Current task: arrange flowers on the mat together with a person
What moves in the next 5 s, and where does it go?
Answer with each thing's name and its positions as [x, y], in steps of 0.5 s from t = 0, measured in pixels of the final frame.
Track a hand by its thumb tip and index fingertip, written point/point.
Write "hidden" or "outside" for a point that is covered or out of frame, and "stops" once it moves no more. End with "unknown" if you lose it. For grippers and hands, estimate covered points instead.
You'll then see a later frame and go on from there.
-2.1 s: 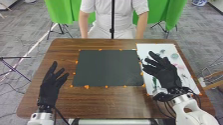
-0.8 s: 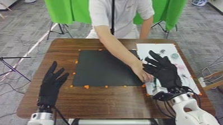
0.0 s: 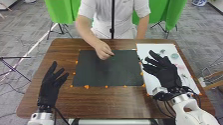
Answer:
green leafy sprig: [114, 57] [104, 64] [94, 72] [87, 76] stops
branching sprig with olive buds: [184, 82] [184, 82] [184, 82] [184, 82] [184, 82] [184, 82] [185, 82] [184, 80] [172, 69] [134, 60] [112, 71]
left robot hand: [68, 74]/[64, 69] [68, 74]/[64, 69] [68, 74]/[64, 69] [67, 73]/[63, 68] [65, 71]/[61, 66] [63, 68]/[59, 63] [63, 68]/[59, 62] [62, 68]/[58, 62] [61, 68]/[57, 63] [60, 68]/[56, 63] [61, 67]/[57, 61]
right robot hand: [143, 68]/[143, 64] [143, 69]/[143, 65] [143, 69]/[142, 65] [150, 71]/[151, 67] [168, 76]/[172, 72] [186, 81]/[194, 76] [189, 85]/[195, 81] [187, 85]/[192, 83] [178, 74]/[182, 72] [142, 64]/[144, 61] [118, 72]/[120, 69]
human hand on the left: [114, 55]/[110, 57] [103, 46]/[100, 49] [93, 38]/[90, 41] [86, 33]/[84, 37] outside outside outside outside outside outside outside

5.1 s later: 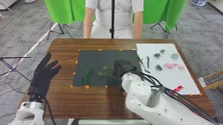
branching sprig with olive buds: [108, 73] [106, 76] stops
left robot hand: [61, 66]/[57, 61] [62, 66]/[58, 60] [63, 66]/[59, 60] [62, 67]/[59, 61] [62, 66]/[59, 61] [62, 66]/[58, 61] [61, 67]/[57, 61] [61, 68]/[57, 63] [61, 70]/[57, 64] [63, 70]/[59, 65] [63, 70]/[59, 65]
right robot hand: [113, 74]/[115, 71] [107, 77]/[110, 75] [105, 76]/[108, 73] [108, 75]/[115, 70] [108, 77]/[115, 73] [106, 78]/[112, 74] [109, 76]/[115, 72] [130, 67]/[133, 62] [143, 64]/[144, 60] [144, 68]/[144, 65] [145, 69]/[144, 66]

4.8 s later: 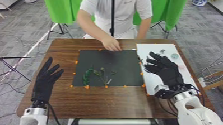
dark forked sprig: [145, 64] [137, 68] [130, 72] [123, 76] [123, 76] [123, 76] [123, 76] [123, 76] [123, 76] [123, 76] hidden
left robot hand: [63, 70]/[59, 65] [63, 70]/[59, 65] [64, 70]/[59, 65] [64, 70]/[60, 65] [64, 70]/[59, 65] [63, 70]/[59, 64] [63, 69]/[59, 63] [63, 68]/[59, 62] [63, 68]/[59, 62] [63, 66]/[59, 60] [66, 59]/[62, 53]
right robot hand: [145, 68]/[144, 65] [145, 69]/[144, 66] [145, 69]/[144, 66] [145, 70]/[144, 67] [152, 66]/[153, 62] [159, 63]/[162, 58] [158, 66]/[161, 61] [155, 70]/[157, 66] [149, 66]/[152, 62] [135, 64]/[137, 60] [92, 71]/[92, 67]
human hand on the left: [119, 46]/[121, 50] [121, 57]/[121, 60] [122, 68]/[121, 70] [124, 78]/[121, 80] outside outside outside outside outside outside outside

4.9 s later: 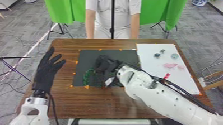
large pink flower: [170, 65] [170, 65] [170, 65] [170, 65] hidden hidden hidden [169, 64] [161, 55] [151, 50] [129, 55]
left robot hand: [65, 61]/[61, 55] [69, 51]/[64, 45] [69, 52]/[64, 45] [67, 54]/[63, 48] [60, 61]/[55, 55] [57, 64]/[53, 59] [57, 67]/[53, 61] [57, 68]/[53, 63] stops
right robot hand: [96, 70]/[96, 66] [78, 74]/[77, 70] [78, 76]/[76, 72] [82, 74]/[79, 68] [100, 55]/[95, 43] [117, 53]/[113, 40] [134, 60]/[133, 51] [148, 67]/[149, 61] [147, 69]/[148, 64] [147, 70]/[147, 66] [147, 70]/[147, 66]
human hand on the left: outside outside outside outside outside outside outside [103, 31]/[104, 35] [131, 41]/[134, 41] [149, 48]/[154, 45] [130, 40]/[132, 40]

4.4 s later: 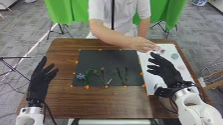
large pink flower: [155, 49] [133, 54] [111, 58] [89, 63] stops
right robot hand: [147, 70]/[147, 66] [147, 70]/[147, 66] [147, 70]/[147, 66] [147, 70]/[146, 67] [169, 53]/[173, 47] [175, 57]/[178, 52] [176, 66]/[177, 62] [161, 68]/[160, 65] [135, 66]/[133, 63] [108, 65]/[106, 61] [98, 68]/[95, 63]
human hand on the left: [153, 49]/[158, 47] [134, 42]/[137, 41] [114, 34]/[115, 36] [94, 27]/[94, 30] outside outside outside outside outside outside outside

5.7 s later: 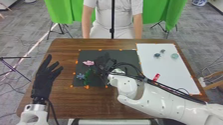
dark blue-grey round flower: [158, 55] [158, 55] hidden hidden [158, 55] [158, 55] [154, 56] [138, 61] [121, 66] [108, 70] [108, 70]
right robot hand: [98, 71]/[95, 65] [96, 69]/[92, 60] [113, 46]/[107, 35] [134, 58]/[132, 51] [142, 70]/[142, 65] [145, 71]/[146, 67] [145, 71]/[146, 66] [148, 70]/[149, 64] [150, 69]/[151, 63] [154, 67]/[156, 60] [166, 61]/[170, 55]
human hand on the left: outside outside outside outside outside [118, 40]/[119, 43] [150, 55]/[155, 54] [129, 49]/[131, 49] [108, 43]/[107, 44] [91, 37]/[88, 40] outside

